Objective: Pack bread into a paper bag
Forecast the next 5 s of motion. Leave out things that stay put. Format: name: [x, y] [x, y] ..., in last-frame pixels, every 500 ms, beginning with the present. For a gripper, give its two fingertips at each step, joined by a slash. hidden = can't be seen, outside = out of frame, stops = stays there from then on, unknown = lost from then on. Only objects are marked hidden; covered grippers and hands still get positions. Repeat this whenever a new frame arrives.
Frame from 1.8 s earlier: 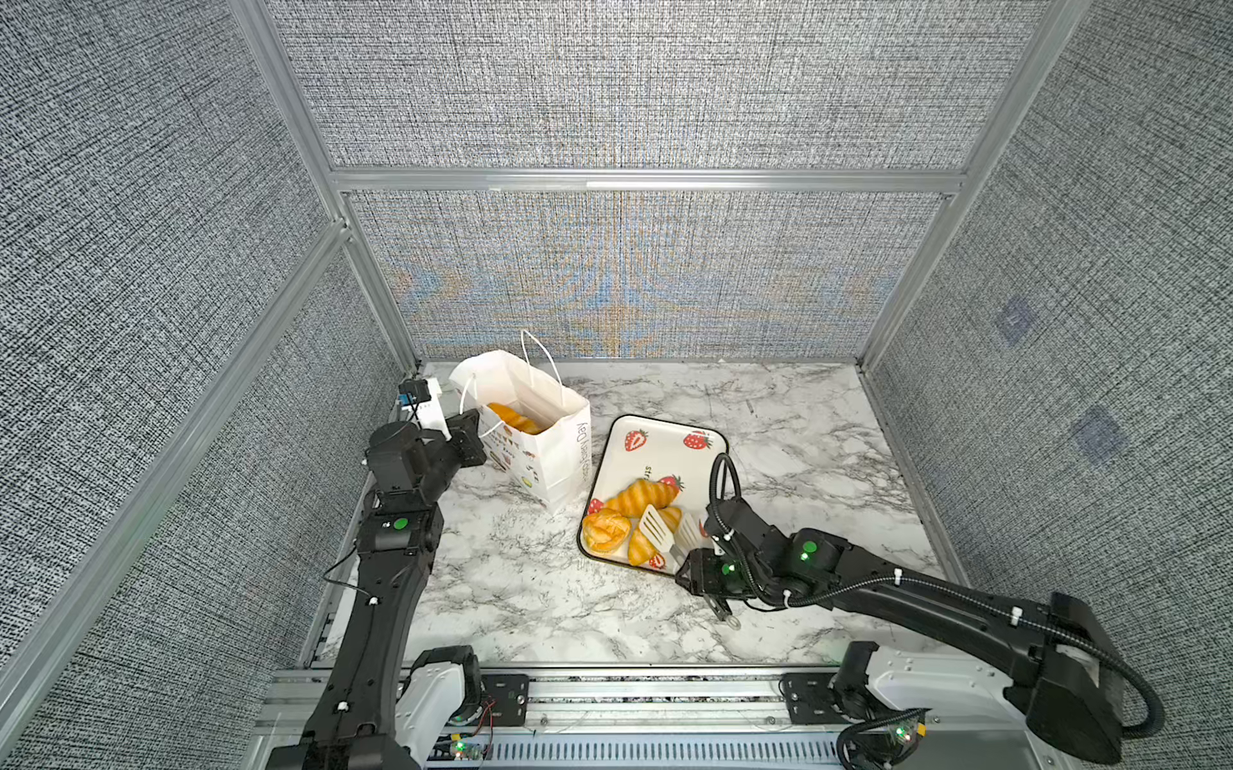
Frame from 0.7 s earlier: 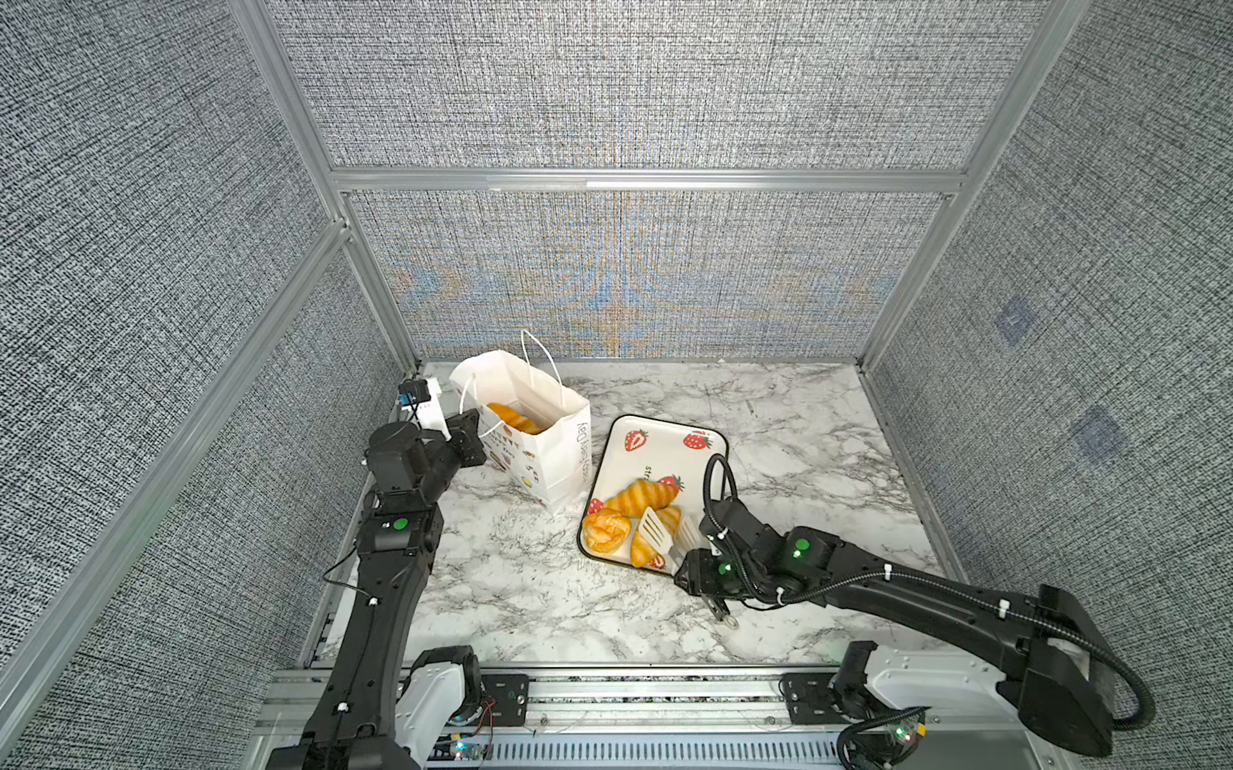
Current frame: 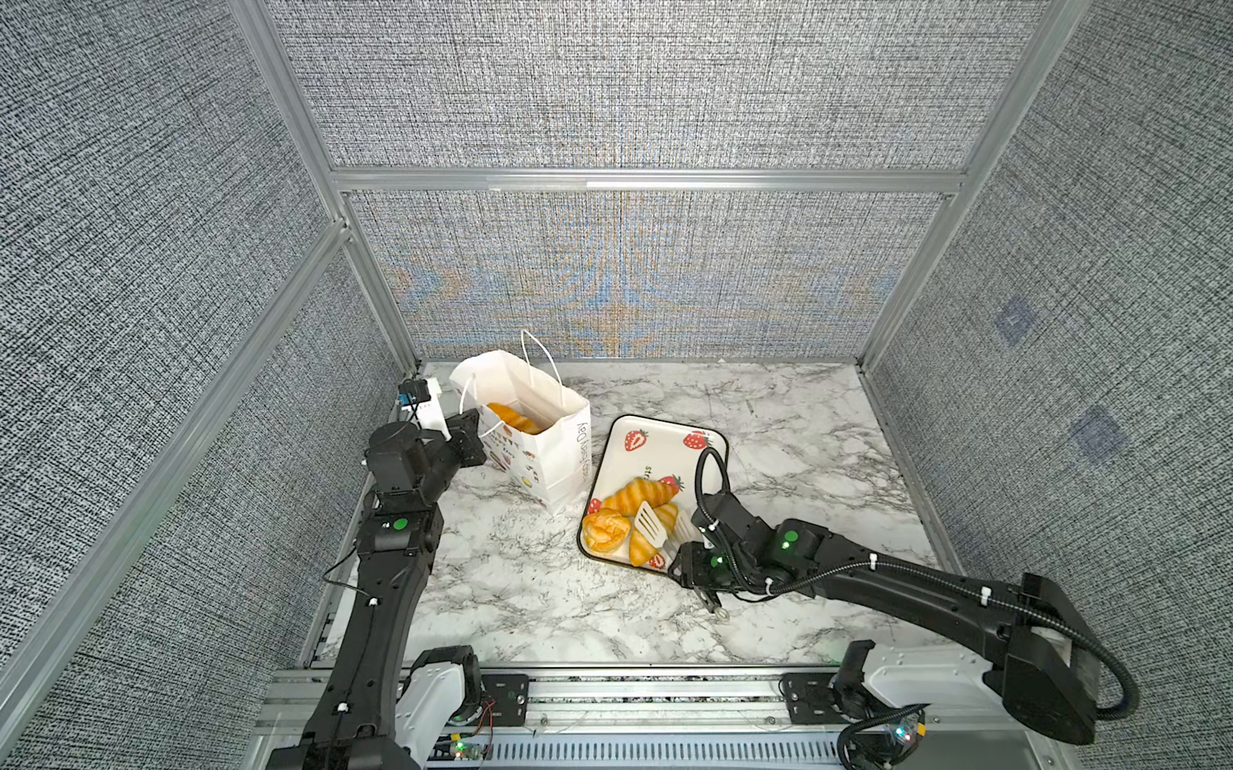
golden croissant: [651, 533] [662, 520] [672, 508] [668, 476] [646, 429] [610, 389] [589, 358] [571, 347] [547, 345] [524, 352] [522, 362]
robot's right gripper: [670, 574]/[695, 577] [678, 572]/[695, 574] [699, 560]/[712, 563] [701, 525]/[714, 527] [679, 483]/[691, 484] [648, 448]/[660, 447] [633, 420]/[646, 417] [616, 408]/[631, 402] [597, 406]/[613, 397] [576, 411]/[591, 400] [572, 418]/[586, 407]

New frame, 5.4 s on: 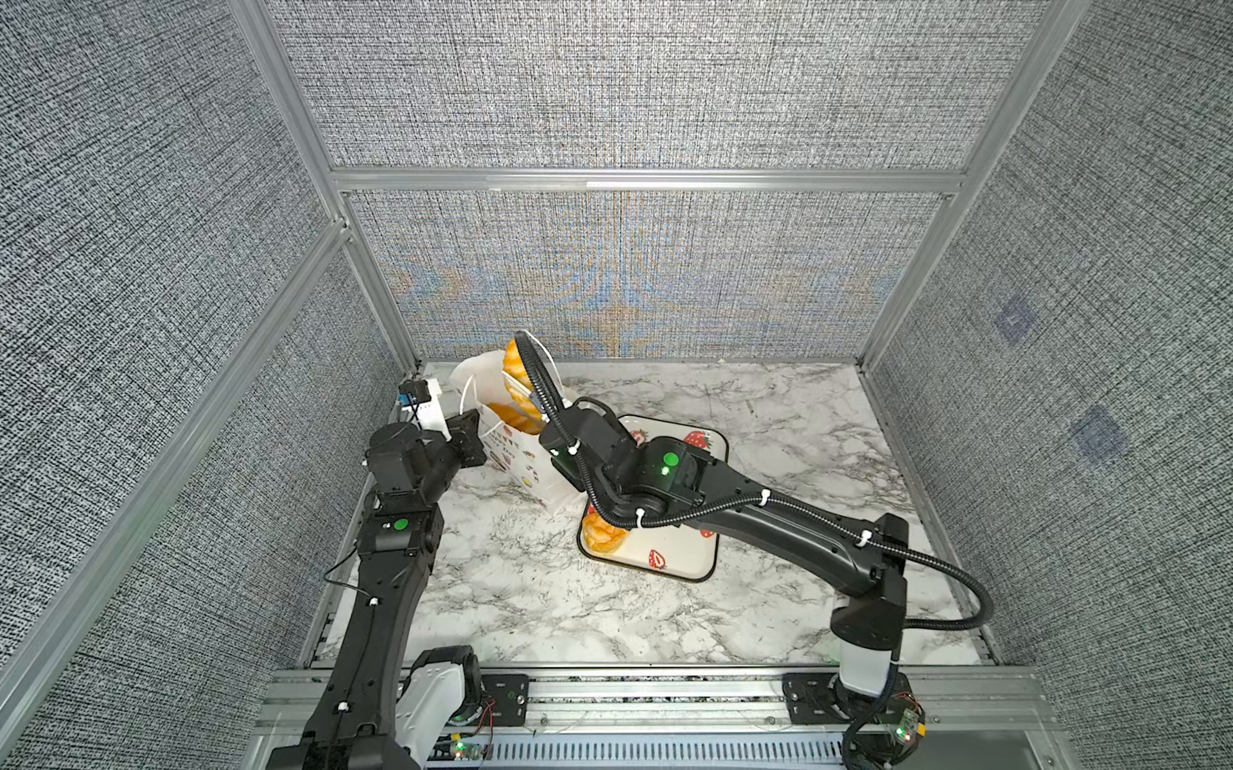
golden croissant: [526, 379] [530, 389] [534, 398] [536, 404] [528, 418] stops
robot's right gripper: [573, 429]/[587, 418] [574, 437]/[588, 425] [575, 445]/[592, 431] [575, 447]/[596, 429] [576, 447]/[599, 429] [587, 444]/[613, 426] [625, 469]/[652, 453] [641, 508]/[666, 494] [639, 548]/[664, 536] [633, 576]/[658, 562] [635, 585]/[662, 570]

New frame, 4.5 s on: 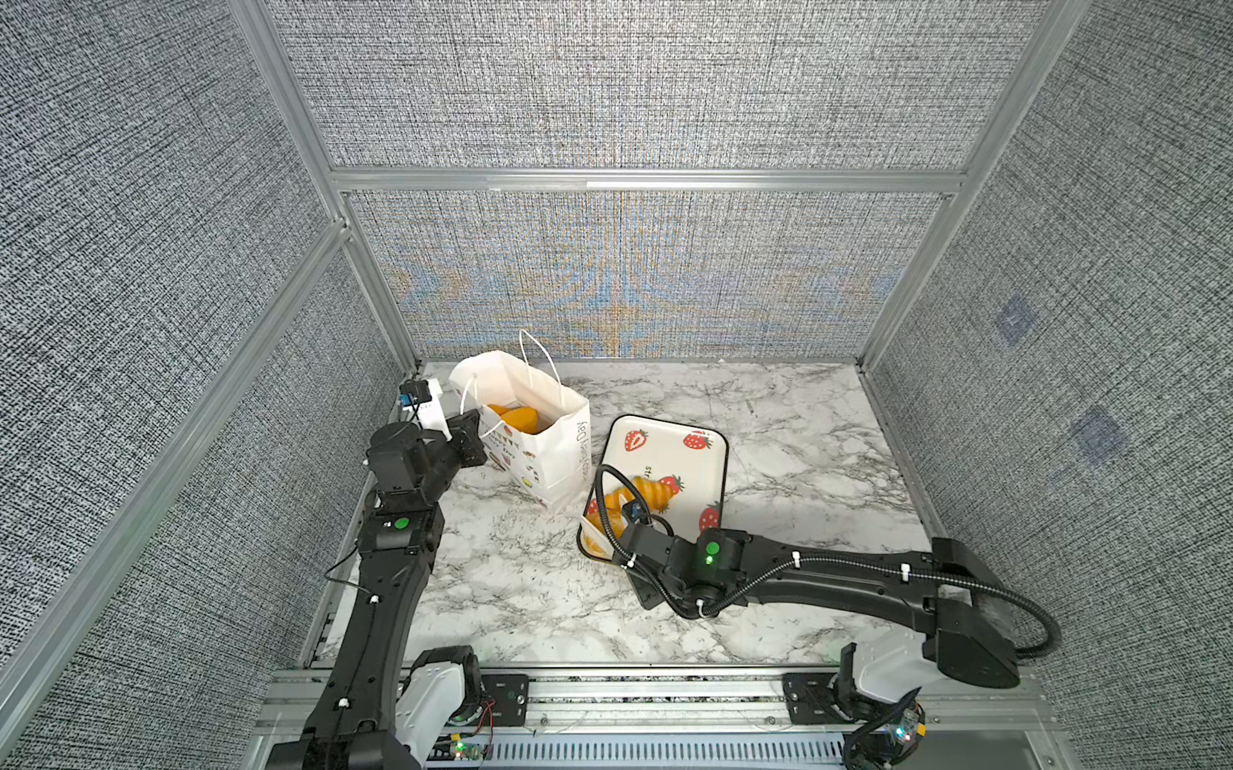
round golden bun: [607, 529] [607, 528] [607, 526] [607, 525] [607, 523] [608, 521] [614, 516] [630, 494] [632, 446] [611, 404] [566, 385]
robot's right gripper: [633, 576]/[658, 562] [635, 585]/[662, 570] [636, 591]/[663, 575] [633, 589]/[660, 574] [627, 588]/[654, 573] [631, 584]/[652, 572] [642, 577]/[659, 568] [657, 556]/[675, 548] [660, 513]/[679, 506] [644, 477]/[663, 469] [605, 458]/[625, 448]

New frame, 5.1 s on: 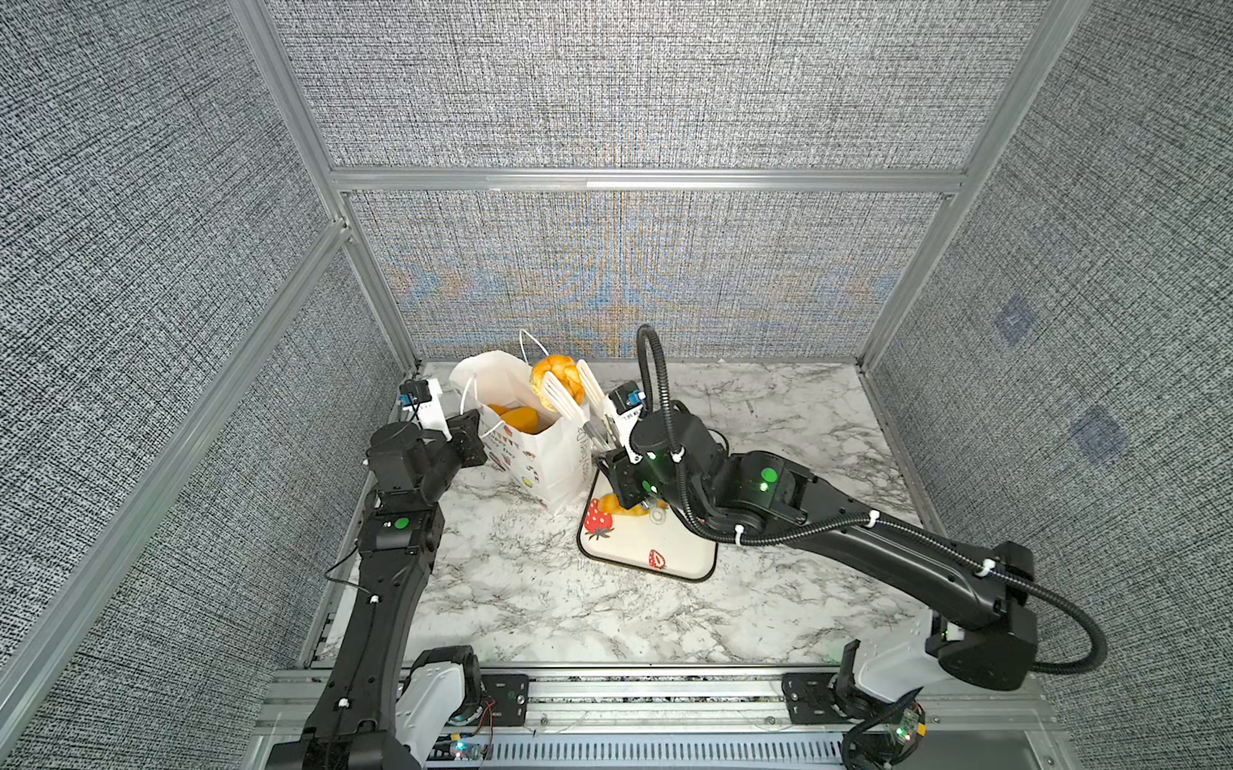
round golden bun: [557, 381] [532, 381] [534, 383] [541, 395] [541, 396] [543, 400] [544, 419] stops
robot's right gripper: [598, 457]/[617, 446] [575, 452]/[594, 441] [571, 451]/[590, 440] [576, 458]/[596, 448] [574, 461]/[598, 449] [573, 461]/[600, 447] [577, 457]/[604, 444] [617, 459]/[645, 446] [662, 486]/[690, 479] [664, 520]/[691, 515] [668, 535]/[693, 530]

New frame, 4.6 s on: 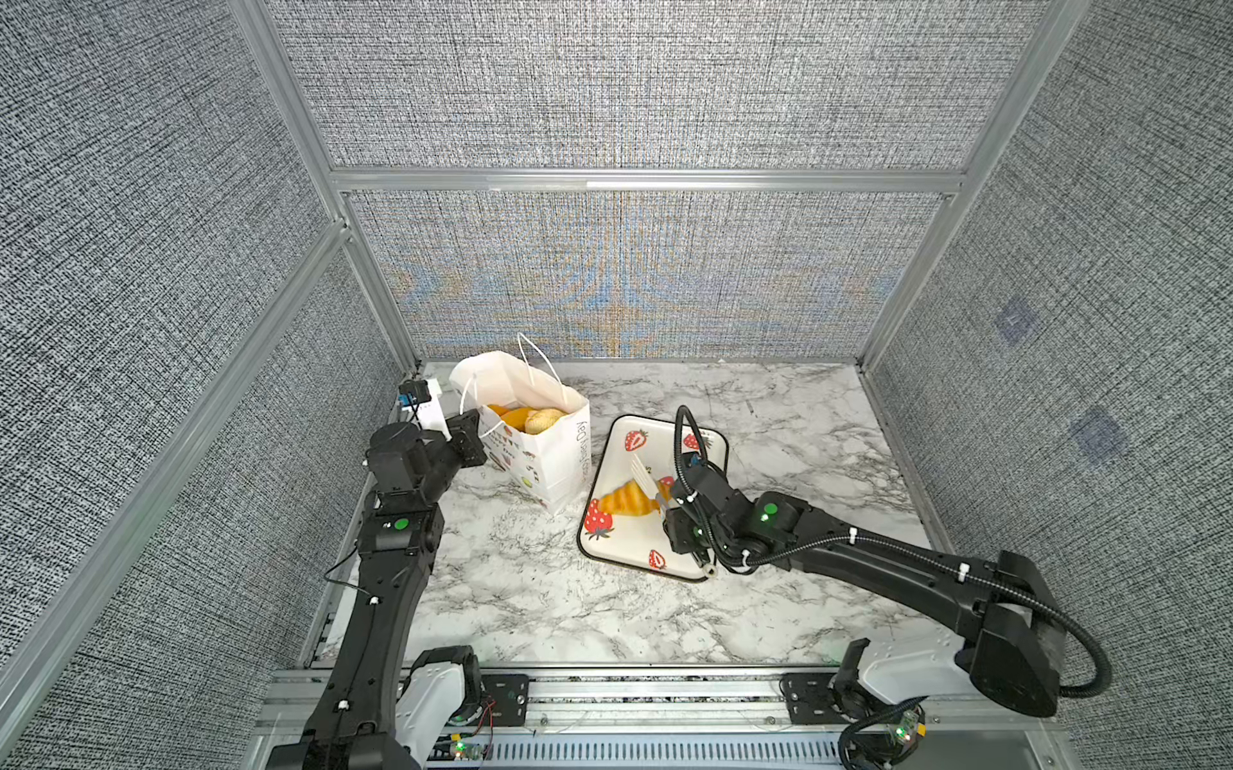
golden croissant: [632, 499] [632, 499] [632, 499] [632, 499] [632, 499] [632, 499] [630, 498] [631, 495] [641, 489] [657, 481] [661, 488]
robot's right gripper: [665, 525]/[690, 520] [670, 536]/[696, 532] [684, 541]/[710, 542] [684, 533]/[704, 539] [675, 534]/[694, 540] [675, 533]/[693, 540] [673, 533]/[686, 539] [676, 531]/[684, 534] [692, 526]/[699, 528] [705, 517]/[712, 519] [714, 514]/[721, 517]

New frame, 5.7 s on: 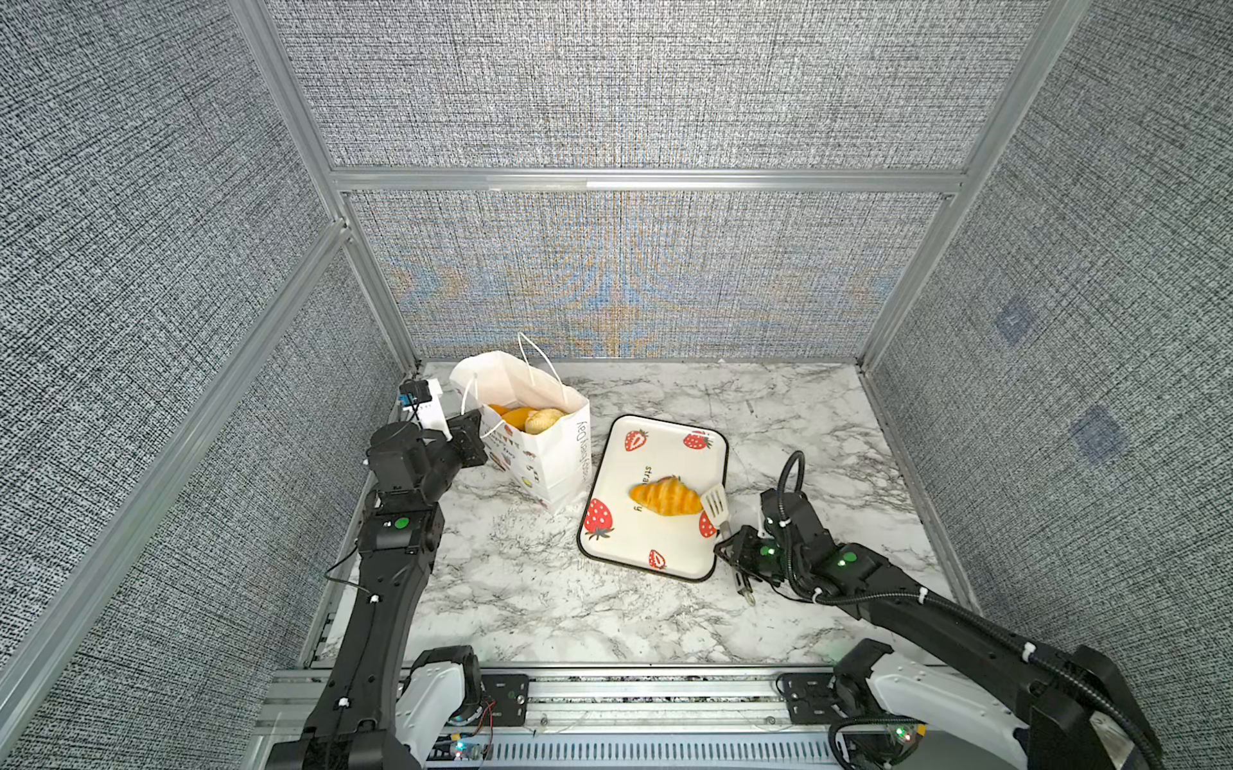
golden croissant: [667, 497] [654, 504] [648, 503] [642, 501] [642, 501] [642, 499] [643, 499] [644, 499] [649, 482] [654, 450] [652, 411]
robot's right gripper: [715, 550]/[722, 554] [701, 563]/[714, 570] [691, 577]/[705, 582] [691, 552]/[709, 553] [679, 541]/[705, 535] [665, 540]/[691, 532] [661, 542]/[686, 533] [664, 545]/[688, 535] [673, 536]/[692, 529] [680, 510]/[699, 505] [683, 488]/[701, 484]

